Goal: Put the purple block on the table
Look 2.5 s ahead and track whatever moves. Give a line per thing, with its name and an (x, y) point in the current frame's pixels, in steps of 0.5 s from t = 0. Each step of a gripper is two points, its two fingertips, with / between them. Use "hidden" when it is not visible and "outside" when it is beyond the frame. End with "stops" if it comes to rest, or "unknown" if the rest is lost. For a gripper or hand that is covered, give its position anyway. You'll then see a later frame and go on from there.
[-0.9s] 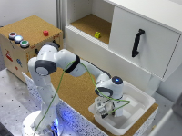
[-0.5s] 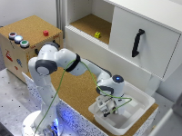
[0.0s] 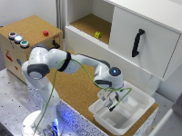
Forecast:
purple block: hidden hidden hidden (102, 84) (99, 83) (98, 83)
gripper: (120, 97)/(118, 94) (113, 83)/(110, 81) (109, 81)/(105, 80) (107, 81)/(103, 79) (103, 81)/(100, 79) (103, 79)/(99, 77)

